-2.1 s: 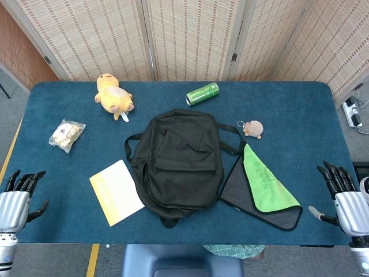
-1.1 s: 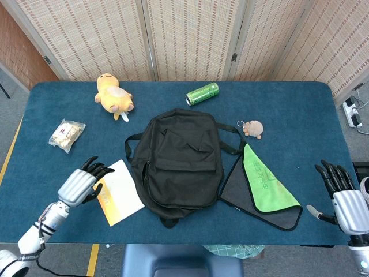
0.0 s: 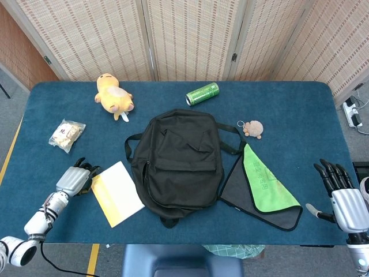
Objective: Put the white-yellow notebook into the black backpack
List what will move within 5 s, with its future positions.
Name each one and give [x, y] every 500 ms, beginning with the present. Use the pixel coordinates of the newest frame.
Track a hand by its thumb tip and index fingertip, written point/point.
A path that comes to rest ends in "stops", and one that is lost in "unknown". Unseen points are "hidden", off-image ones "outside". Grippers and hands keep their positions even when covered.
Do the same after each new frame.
white-yellow notebook: [117, 194] [117, 194] [117, 194] [117, 194] [117, 194] [117, 194] [117, 194] [117, 194] [116, 191] [122, 188] [131, 183]
left robot hand: [91, 181]/[101, 168] [103, 176]/[114, 164] [117, 175]/[129, 164] [101, 182]/[112, 171] [85, 202]/[95, 172] [99, 206]/[110, 181] [98, 205]/[109, 182] [99, 205]/[110, 181] [103, 203]/[111, 178] [108, 201]/[115, 185] [117, 198]/[124, 184]

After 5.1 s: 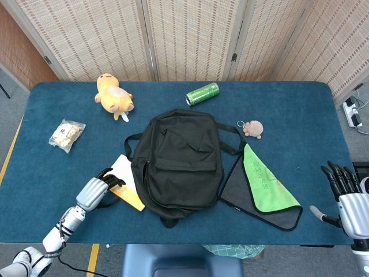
white-yellow notebook: [133, 182] [140, 179] [141, 176] [139, 171] [130, 168] [109, 170] [113, 165] [108, 167] [105, 170] [107, 176] [114, 180]
left robot hand: [119, 197]/[126, 184] [130, 194]/[136, 180] [131, 190]/[137, 178] [128, 185]/[134, 177] [116, 179]/[122, 170] [101, 173]/[104, 167] [107, 172]/[110, 166] [110, 170]/[113, 164] [106, 172]/[108, 168] [106, 180]/[108, 175] [110, 187]/[112, 181]
right robot hand: [310, 207]/[321, 166] [313, 207]/[324, 167] [314, 206]/[326, 167] [314, 206]/[326, 166] [313, 205]/[325, 165] [311, 204]/[323, 165] [313, 205]/[324, 165] [313, 205]/[325, 165] [307, 206]/[317, 167] [275, 210]/[273, 173] [231, 214]/[214, 180]

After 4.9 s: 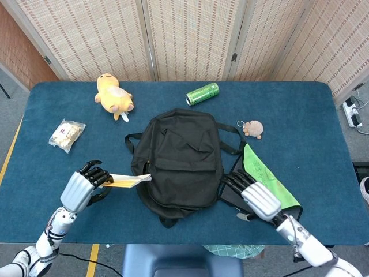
white-yellow notebook: [115, 180] [113, 180] [111, 179] [113, 180] [124, 185] [148, 193] [166, 194] [170, 204] [173, 201] [175, 177] [167, 172]
left robot hand: [110, 187]/[112, 181] [109, 186]/[111, 181] [107, 186]/[109, 181] [108, 187]/[110, 182] [117, 193]/[120, 188] [137, 204]/[141, 199] [160, 211]/[165, 207] [167, 219]/[173, 215] [174, 213]/[178, 209] [178, 186]/[182, 181] [174, 183]/[177, 178]
right robot hand: [238, 215]/[221, 179] [202, 212]/[182, 180] [195, 204]/[178, 173] [191, 195]/[179, 169] [185, 183]/[178, 162] [179, 159]/[178, 145] [176, 148]/[178, 134] [177, 143]/[179, 130] [176, 143]/[178, 130] [172, 149]/[174, 136] [172, 152]/[173, 138]

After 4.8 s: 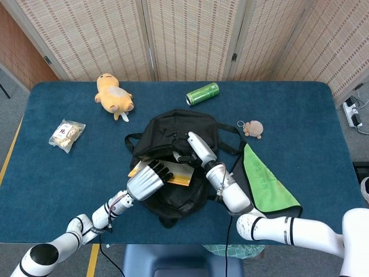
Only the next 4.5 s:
white-yellow notebook: [164, 170] [171, 176] [174, 173] [174, 164] hidden hidden hidden [166, 158] [167, 161] hidden
left robot hand: [170, 180]/[173, 175] [180, 188]/[184, 183] [187, 184]/[190, 179] [184, 173]/[187, 166] [178, 167]/[180, 158] [176, 164]/[177, 155] [175, 169]/[175, 160] [170, 179]/[169, 170] [139, 186]/[140, 175] [109, 178]/[111, 169]
right robot hand: [174, 152]/[174, 137] [169, 153]/[170, 140] [166, 159]/[166, 146] [163, 167]/[163, 152] [162, 172]/[161, 155] [162, 168]/[162, 152] [165, 159]/[166, 145] [173, 149]/[174, 136] [174, 163]/[174, 146] [193, 183]/[184, 146]

